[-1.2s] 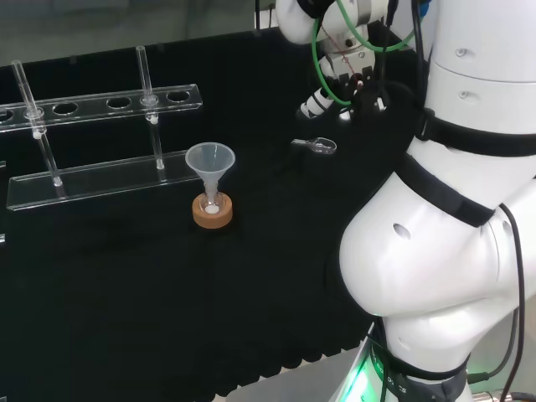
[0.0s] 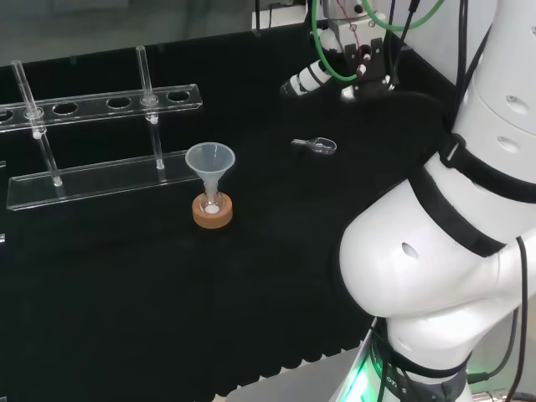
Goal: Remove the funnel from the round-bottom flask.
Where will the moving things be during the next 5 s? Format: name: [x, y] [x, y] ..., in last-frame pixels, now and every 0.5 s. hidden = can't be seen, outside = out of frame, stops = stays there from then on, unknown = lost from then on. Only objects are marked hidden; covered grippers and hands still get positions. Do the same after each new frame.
robot's hand: [299, 68] [271, 63] [236, 75] [224, 81] [202, 98] [186, 114] [177, 127] [177, 135] [181, 143] [182, 152] [193, 160]

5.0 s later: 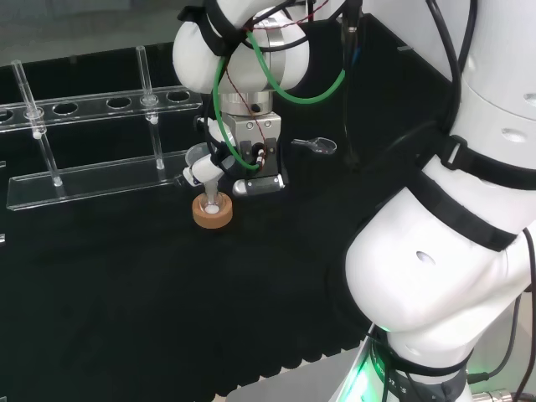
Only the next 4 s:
translucent plastic funnel: [210, 166] [210, 166] [210, 166] [211, 166] [209, 168] [203, 161] [199, 148] [196, 135] [194, 121]
robot's hand: [193, 160] [195, 165] [197, 169] [202, 172] [202, 174] [193, 167] [195, 164] [195, 149] [194, 133]

